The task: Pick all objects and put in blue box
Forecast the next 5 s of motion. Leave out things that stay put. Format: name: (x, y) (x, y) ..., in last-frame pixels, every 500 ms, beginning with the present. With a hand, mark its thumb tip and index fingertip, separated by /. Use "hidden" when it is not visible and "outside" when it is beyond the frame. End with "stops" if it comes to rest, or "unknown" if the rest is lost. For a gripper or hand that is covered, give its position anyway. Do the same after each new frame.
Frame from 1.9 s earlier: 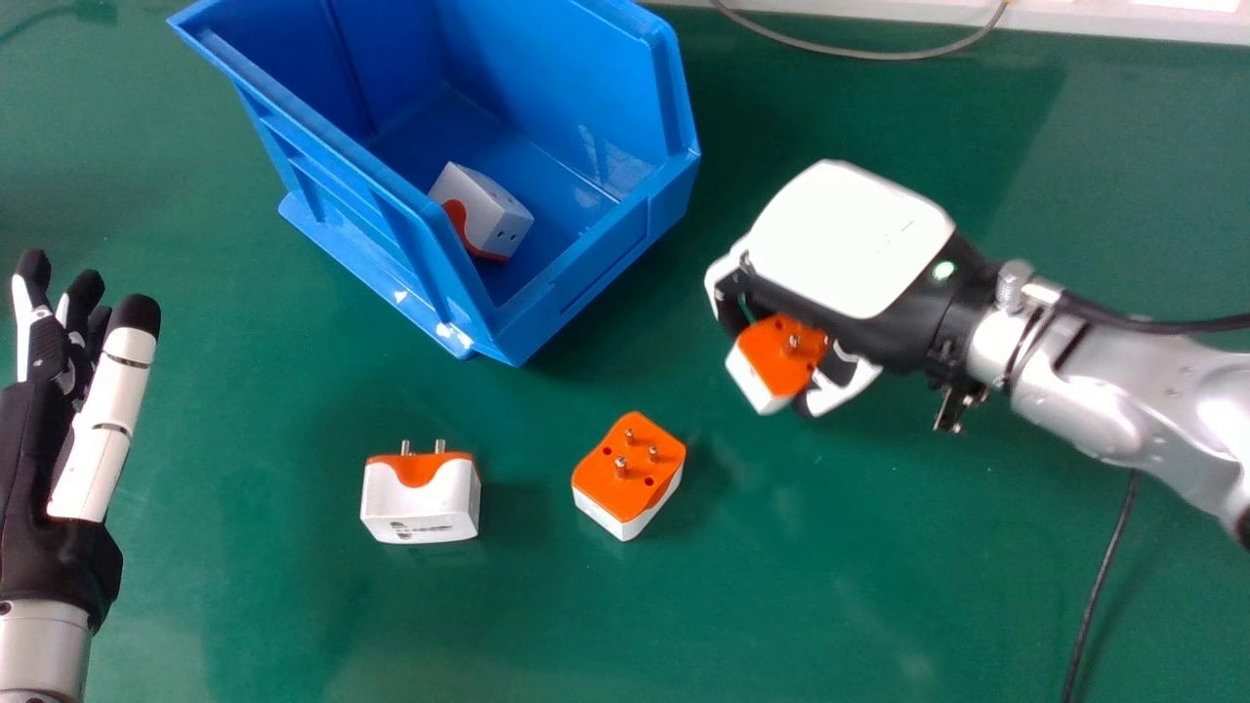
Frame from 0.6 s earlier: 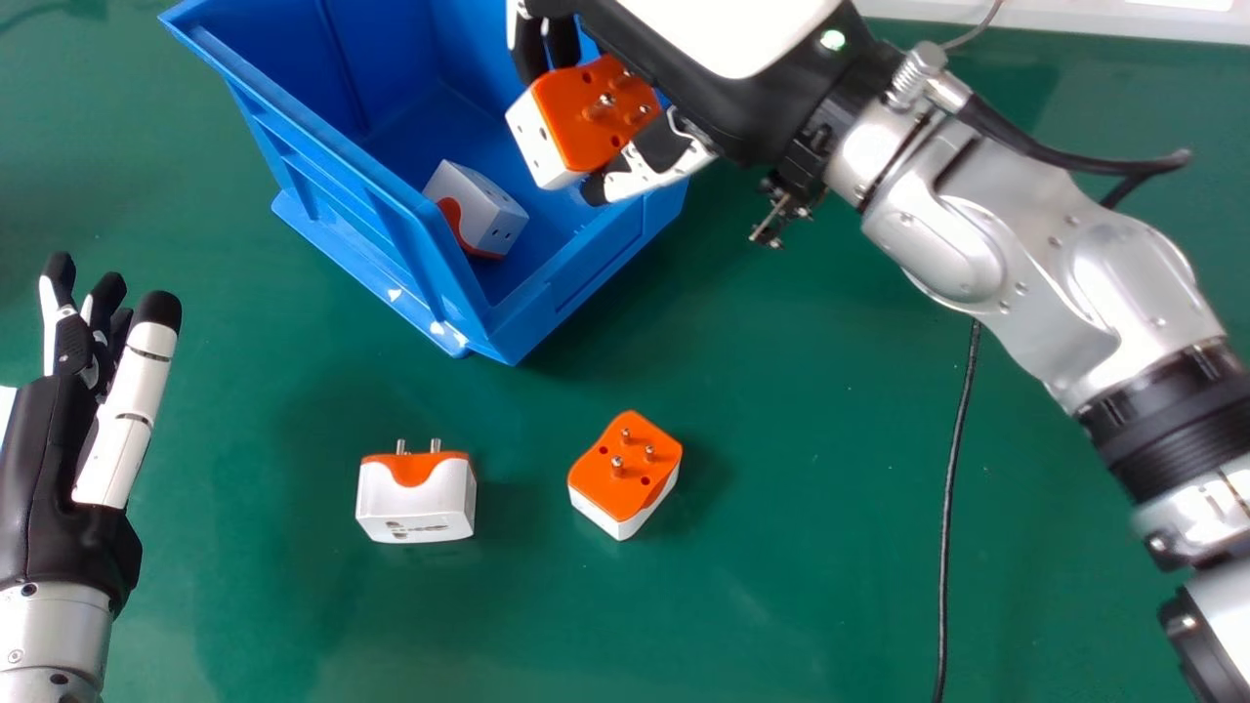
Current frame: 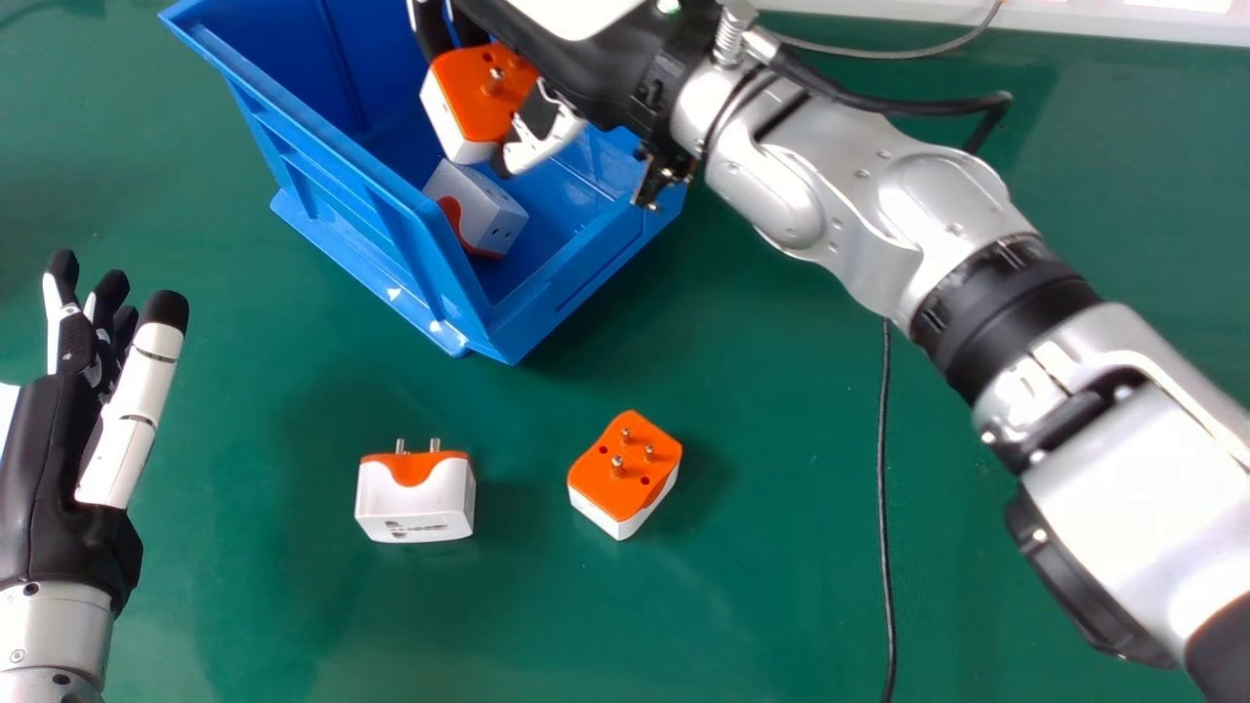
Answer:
white and orange plug adapter: (481, 102) (447, 100) (449, 119) (500, 171) (527, 197) stops
white and orange plug adapter: (476, 211) (476, 211) (476, 211) (458, 188) (430, 154) stops
right robot hand: (502, 164)/(437, 59) (475, 158)/(408, 55) (475, 180)/(416, 72) (486, 179)/(415, 27) (459, 174)/(424, 0) (484, 202)/(518, 0) (590, 326)/(676, 41) (632, 485)/(718, 181) (616, 562)/(680, 307) (594, 551)/(647, 324) (585, 556)/(624, 352)

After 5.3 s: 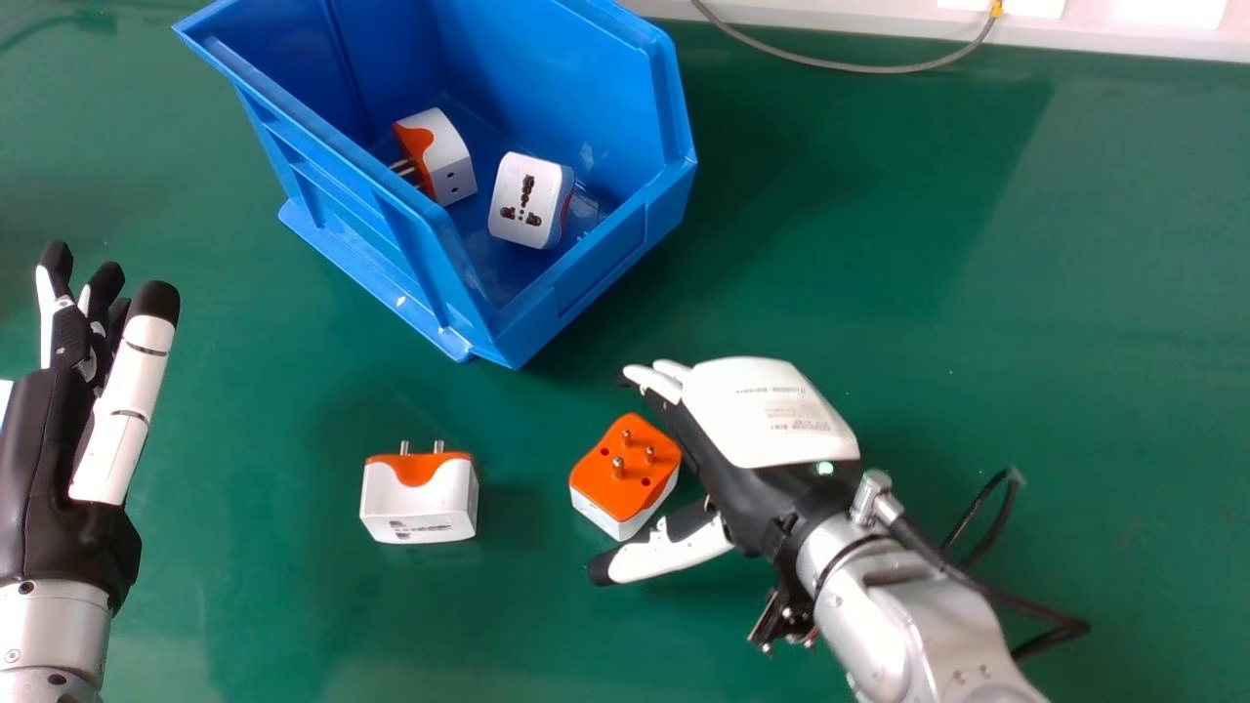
white and orange plug adapter: (625, 475) (625, 475) (625, 475) (625, 475) (625, 475) (625, 475) (625, 475) (625, 475) (623, 471) (605, 500) (602, 500)
left robot hand: (160, 293)/(111, 271) (160, 291)/(107, 271) (160, 290)/(106, 270) (156, 289)/(103, 269) (157, 289)/(103, 269) (161, 287)/(105, 269) (160, 279)/(106, 262) stops
right robot hand: (592, 572)/(619, 379) (588, 564)/(617, 375) (581, 566)/(624, 383) (575, 565)/(636, 390) (576, 569)/(639, 395) (576, 564)/(636, 398) (578, 555)/(635, 392) (580, 553)/(635, 400) (582, 537)/(635, 414) (582, 580)/(613, 437) (578, 578)/(609, 439)

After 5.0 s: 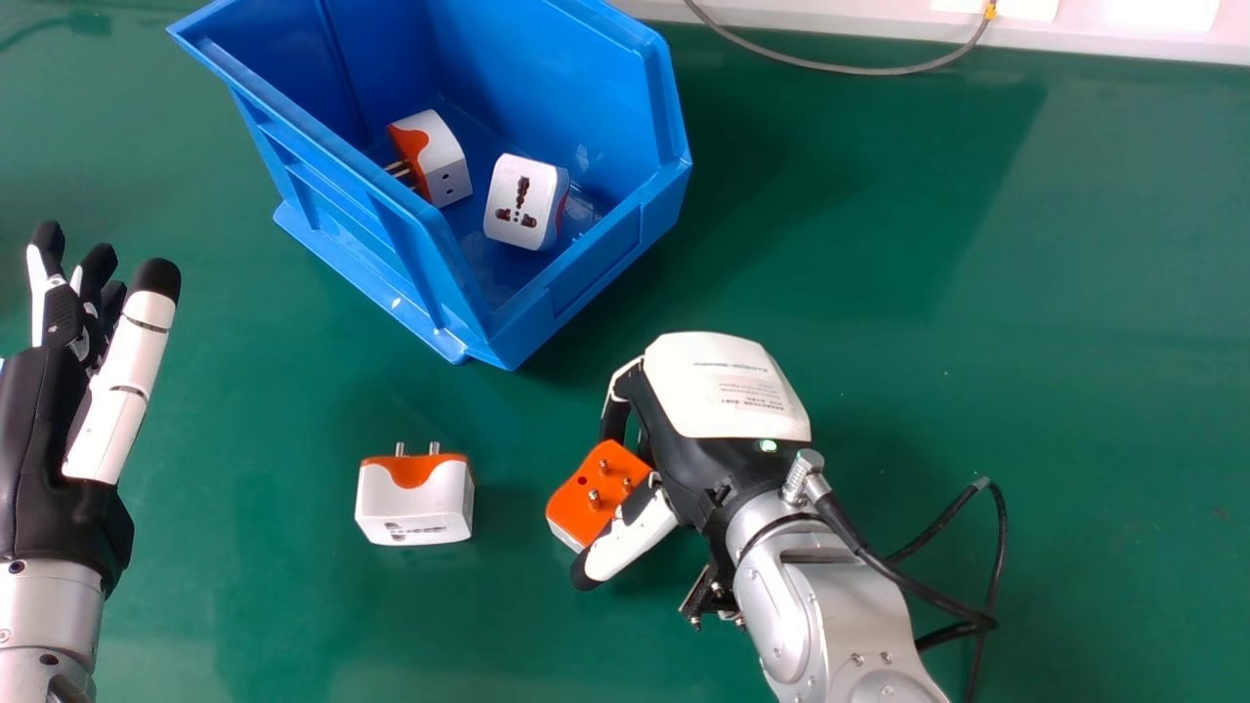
white and orange plug adapter: (602, 500) (603, 490) (625, 453) (640, 392) (639, 303) (586, 201) (490, 123) (415, 63) (432, 77) (448, 91) (446, 85)
left robot hand: (160, 269)/(103, 254) (160, 269)/(103, 254) (162, 271)/(106, 256) (163, 273)/(107, 259) (166, 276)/(111, 264) (171, 278)/(114, 264) (172, 281)/(116, 265) (174, 284)/(117, 266) stops
right robot hand: (578, 578)/(609, 439) (584, 568)/(607, 432) (605, 533)/(627, 394) (620, 479)/(643, 324) (618, 397)/(640, 229) (571, 298)/(588, 128) (486, 217)/(496, 57) (422, 155)/(424, 2) (439, 166)/(434, 12) (457, 177)/(443, 21) (457, 172)/(441, 13)

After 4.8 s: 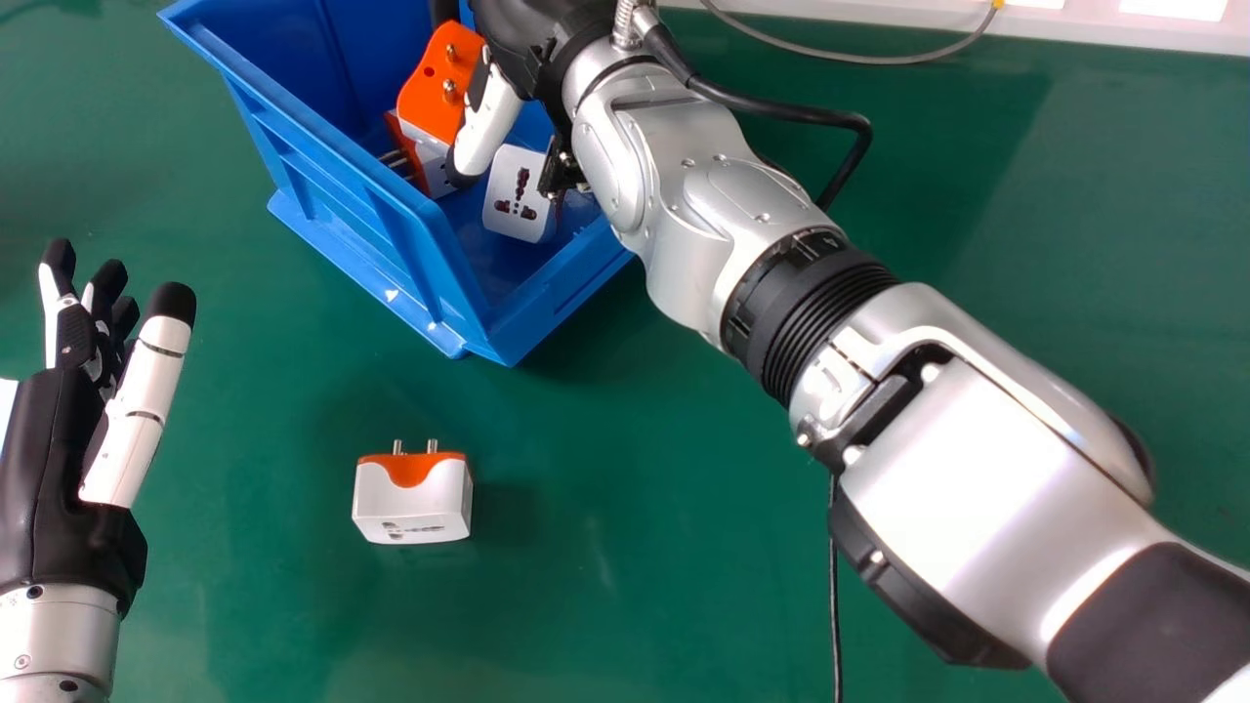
white and orange plug adapter: (527, 197) (527, 197) (527, 197) (527, 197) (527, 197) (516, 186) (498, 166) stops
white and orange plug adapter: (449, 90) (441, 77) (438, 82) (434, 89) (434, 94) (454, 156) (484, 256) stops
right robot hand: (459, 176)/(443, 18) (454, 168)/(438, 6) (447, 171)/(441, 13) (429, 176)/(442, 22) (420, 178)/(444, 28) (430, 188)/(440, 18) (447, 205)/(430, 0) (433, 193)/(430, 0) (438, 213)/(459, 0) (508, 340)/(527, 41) (590, 502)/(576, 126)

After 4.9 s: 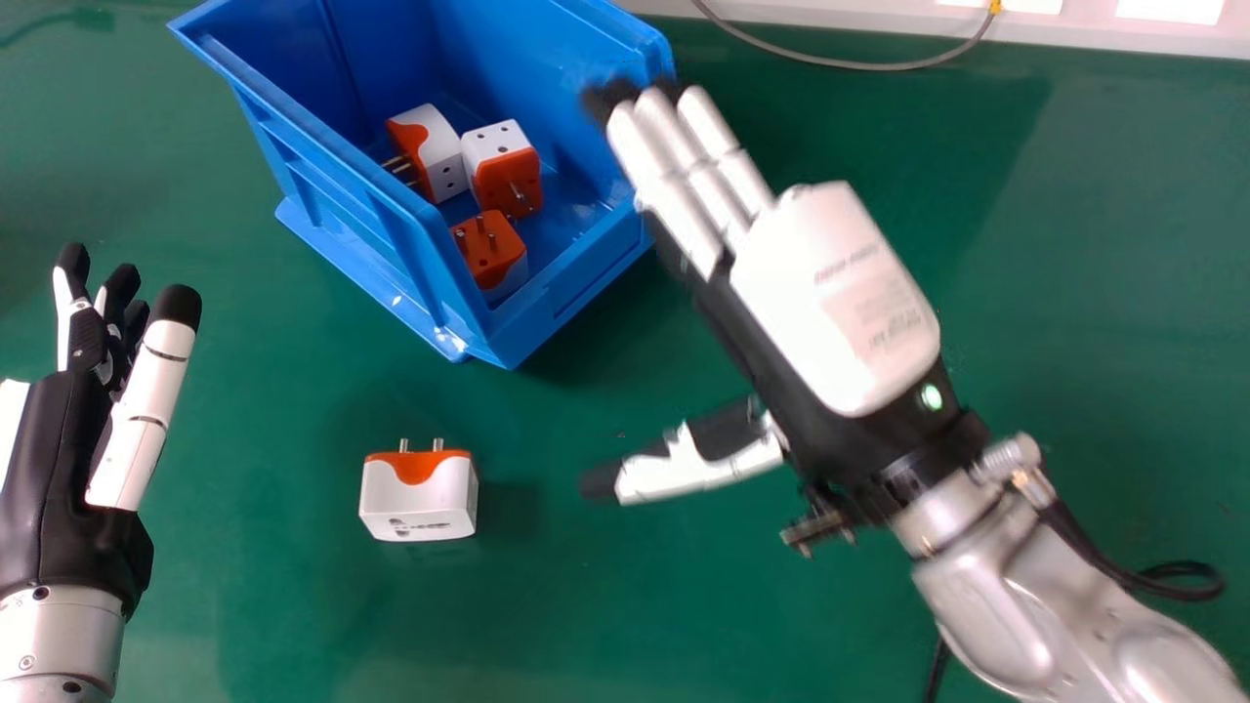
left robot hand: (180, 295)/(127, 271) (177, 292)/(124, 270) (175, 290)/(120, 268) (177, 285)/(122, 263) (179, 283)/(123, 262) (178, 285)/(123, 266) (179, 284)/(124, 265) (183, 282)/(127, 264) (185, 280)/(129, 263) (183, 273)/(128, 256) (182, 268)/(128, 248)
right robot hand: (586, 484)/(592, 96) (604, 573)/(515, 245) (622, 662)/(439, 395) (579, 650)/(316, 470) (510, 556)/(212, 482) (488, 497)/(214, 462) (509, 492)/(248, 461) (528, 510)/(268, 487) (537, 523)/(276, 502) (534, 528)/(275, 504) (536, 536)/(285, 508)

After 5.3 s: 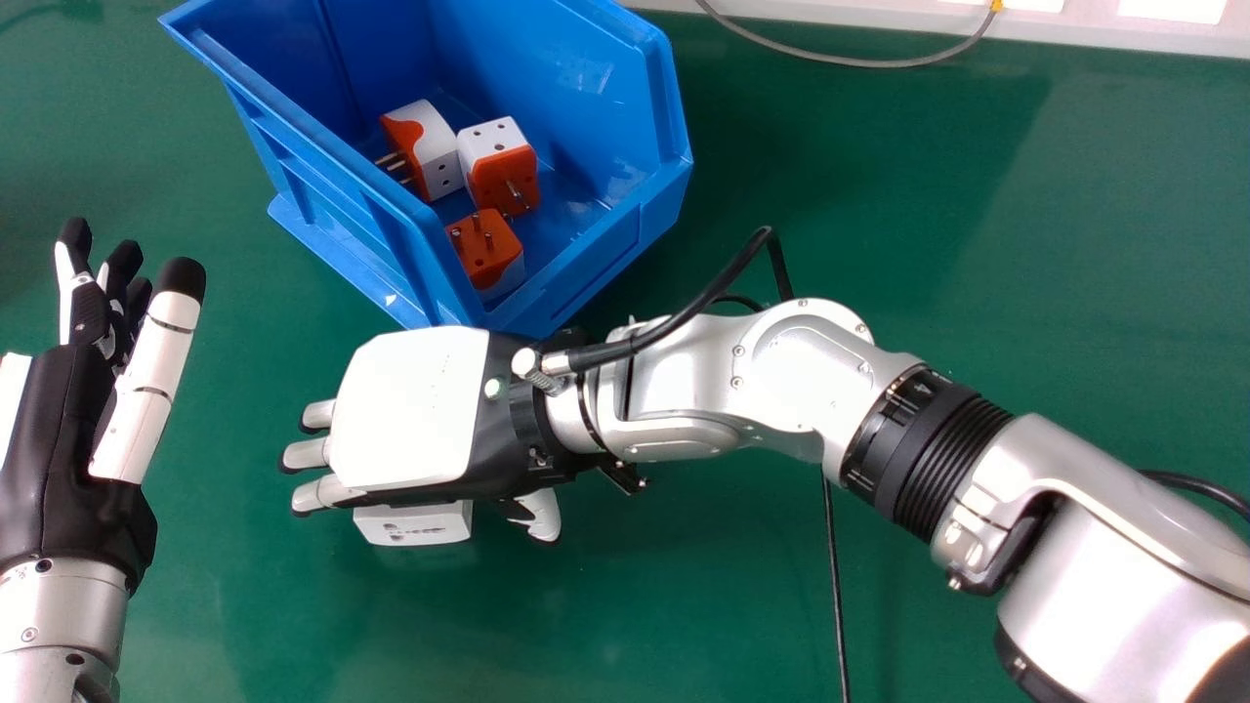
white and orange plug adapter: (416, 496) (416, 496) (416, 496) (416, 496) (416, 496) (416, 496) (416, 496) (416, 496) (432, 495) (459, 492) (469, 488)
right robot hand: (537, 541)/(295, 510) (540, 547)/(308, 519) (538, 551)/(309, 523) (536, 555)/(312, 530) (538, 555)/(321, 527) (533, 555)/(325, 527) (526, 554)/(328, 526) (527, 549)/(339, 521) (527, 547)/(369, 515) (522, 547)/(412, 519) (523, 545)/(424, 517)

